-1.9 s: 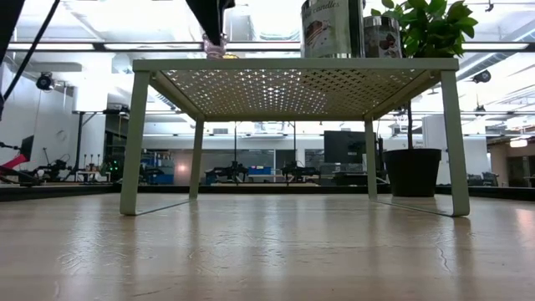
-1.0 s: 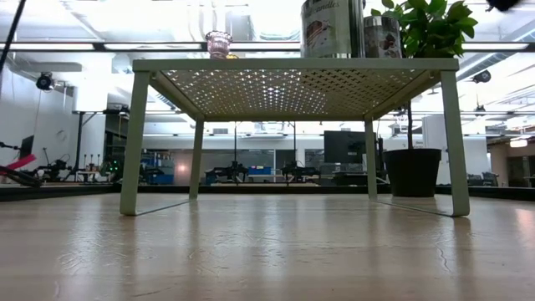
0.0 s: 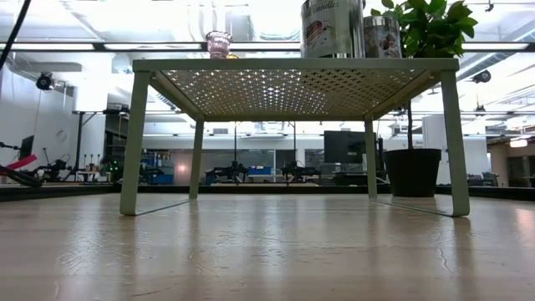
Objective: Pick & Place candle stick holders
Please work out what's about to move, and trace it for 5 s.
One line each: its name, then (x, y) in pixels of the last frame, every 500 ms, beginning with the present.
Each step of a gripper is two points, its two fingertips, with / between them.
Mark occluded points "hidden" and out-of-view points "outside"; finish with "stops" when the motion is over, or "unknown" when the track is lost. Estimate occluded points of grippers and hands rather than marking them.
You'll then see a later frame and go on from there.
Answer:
pink ribbed glass candlestick holder: hidden hidden hidden hidden (500, 64) (469, 39) (410, 29) (338, 10) (291, 6) stops

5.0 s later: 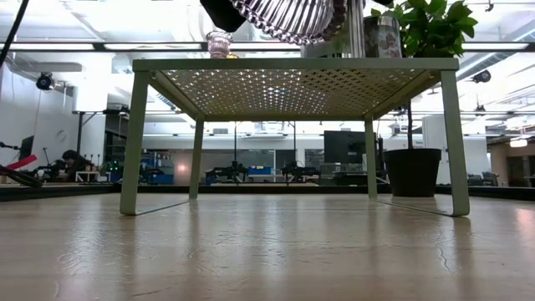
pink ribbed glass candlestick holder: (289, 5) hidden (210, 2) (208, 16) (206, 29) (206, 36) (210, 35) (212, 33) (213, 34) (217, 35) (218, 36)
robot's left gripper: outside outside outside (211, 21)/(221, 14) (201, 38)/(211, 29) (211, 39)/(222, 30) (212, 26)/(227, 12) (214, 16)/(229, 3) (213, 17)/(228, 7) (217, 17)/(232, 6) (218, 16)/(234, 3)

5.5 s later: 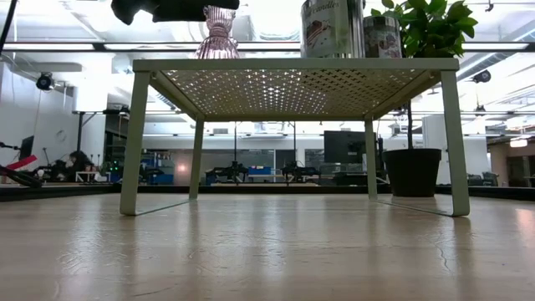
robot's left gripper: (213, 14)/(233, 1) outside outside outside (139, 12)/(139, 12) (120, 34)/(120, 34) (119, 58)/(119, 57) stops
robot's right gripper: outside outside outside outside (399, 10)/(399, 10) (412, 44)/(412, 44) (419, 64)/(419, 64) (417, 71)/(417, 71) stops

